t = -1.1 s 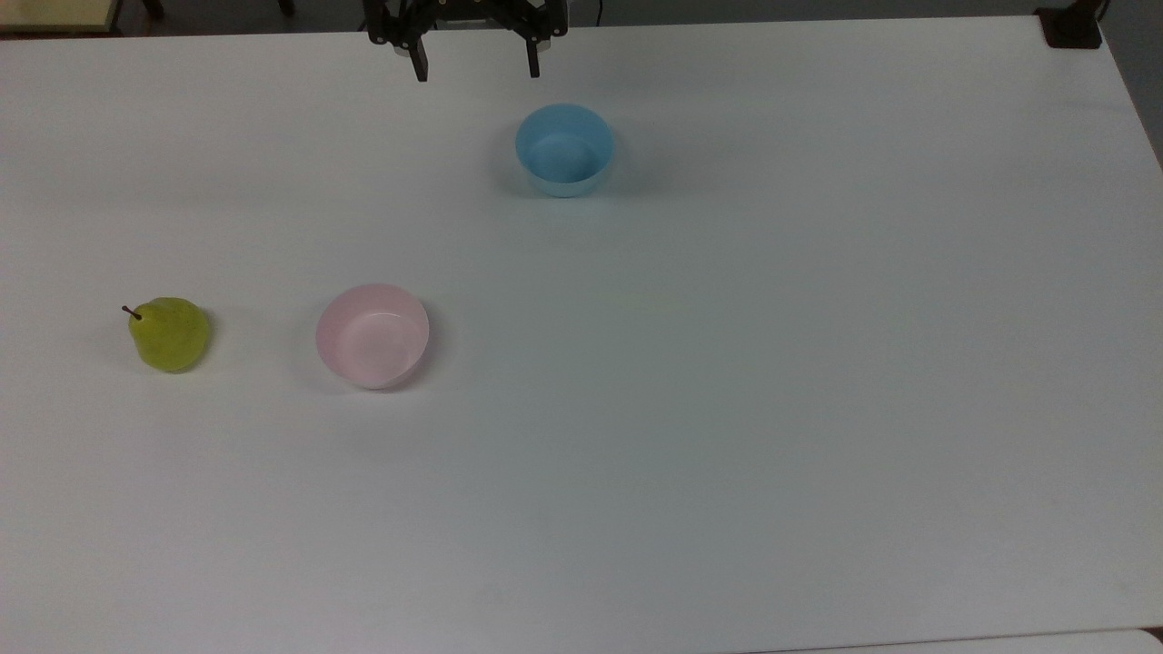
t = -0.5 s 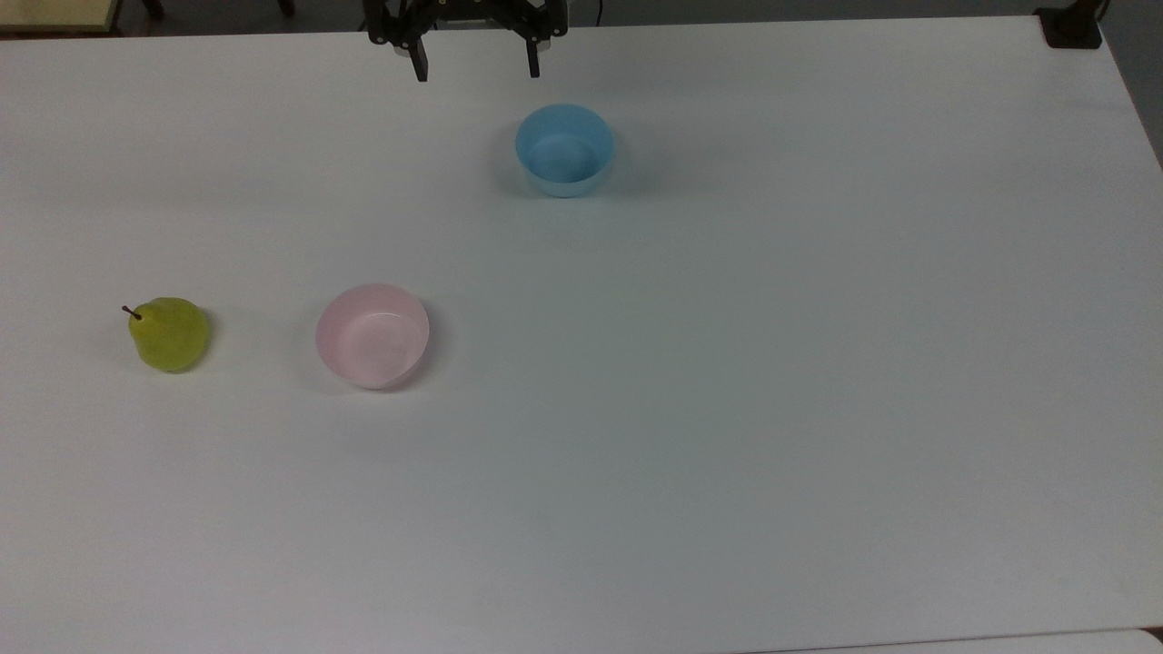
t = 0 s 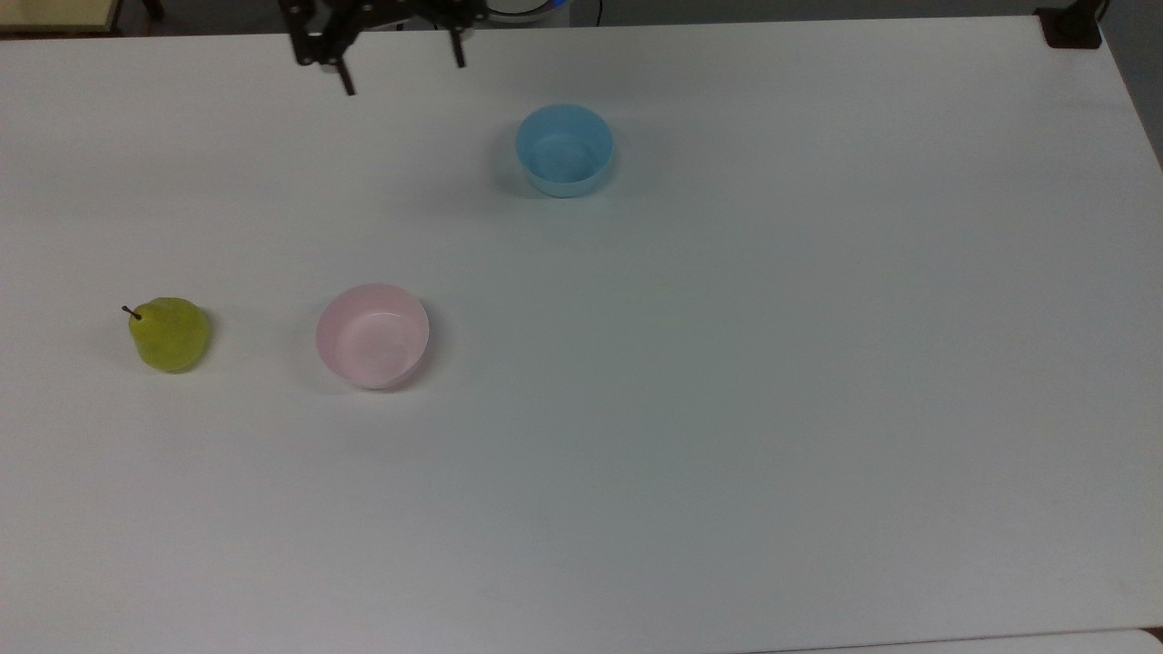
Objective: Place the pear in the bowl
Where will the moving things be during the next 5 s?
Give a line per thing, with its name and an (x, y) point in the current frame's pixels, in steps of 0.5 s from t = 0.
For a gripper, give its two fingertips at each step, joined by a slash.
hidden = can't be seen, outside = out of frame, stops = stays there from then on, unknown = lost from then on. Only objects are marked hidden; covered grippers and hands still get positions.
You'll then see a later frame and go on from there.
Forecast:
green pear: (169, 334) (169, 334) (169, 334) (169, 334) (169, 334) (169, 339) (148, 334) (168, 304) (247, 265) (359, 227) (375, 285)
gripper: (351, 88)/(450, 63) (182, 132)/(286, 116) (90, 217)/(187, 230) (105, 280)/(188, 301) (131, 311)/(211, 332) (150, 328)/(206, 342) (131, 329)/(188, 343) (126, 292)/(190, 305) (213, 241)/(283, 248) (331, 220)/(402, 223) (345, 279)/(409, 283)

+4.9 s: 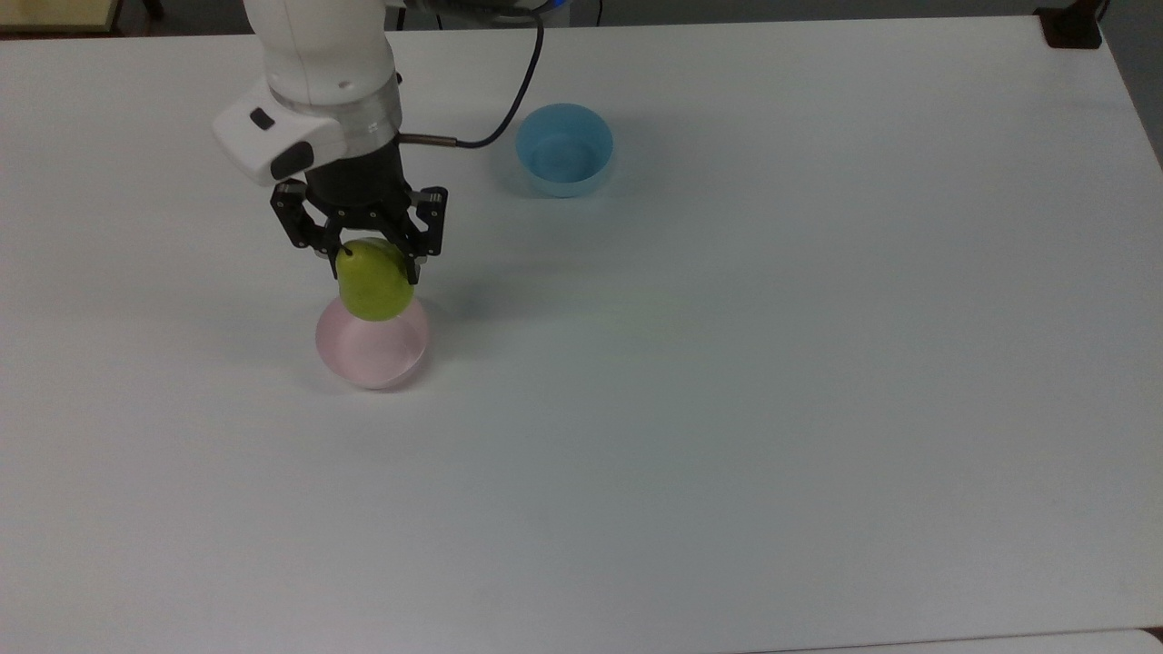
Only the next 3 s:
green pear: (374, 280) (380, 315) (372, 327) stops
gripper: (343, 274)/(408, 278) (352, 310)/(412, 313) (344, 321)/(402, 325) (331, 318)/(411, 325) (308, 257)/(401, 266) (351, 78)/(453, 82) (407, 55)/(507, 46)

